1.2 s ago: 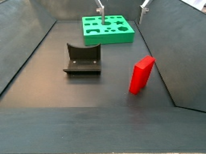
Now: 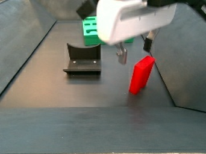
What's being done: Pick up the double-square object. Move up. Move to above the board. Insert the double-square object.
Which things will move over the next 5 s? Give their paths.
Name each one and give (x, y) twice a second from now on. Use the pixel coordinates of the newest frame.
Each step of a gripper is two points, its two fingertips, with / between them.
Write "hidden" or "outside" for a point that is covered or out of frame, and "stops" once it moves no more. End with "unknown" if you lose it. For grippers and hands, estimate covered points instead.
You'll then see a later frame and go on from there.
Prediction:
red double-square object: (142, 75) (140, 75) (138, 77) (139, 77) (138, 76) (142, 65) (147, 54) (153, 35) (158, 16) (160, 8) hidden
gripper: (124, 62)/(145, 52) (132, 69)/(151, 58) (134, 77)/(143, 72) (135, 78)/(143, 73) (134, 77)/(143, 71) (138, 65)/(148, 59) (142, 53)/(152, 48) (147, 32)/(159, 28) outside outside outside

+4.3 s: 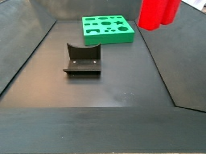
red double-square object: (160, 8) hidden hidden hidden hidden hidden hidden (97, 1) (90, 4) (87, 8) (92, 12)
gripper: outside outside outside outside outside outside outside outside outside (83, 4)/(91, 5) (88, 9)/(95, 9)

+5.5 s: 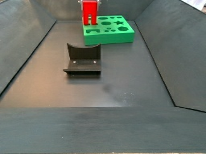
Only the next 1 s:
red double-square object: (90, 12) (92, 17) (94, 21)
gripper: (86, 10)/(94, 10) (90, 15)/(98, 15) (90, 20)/(97, 20)

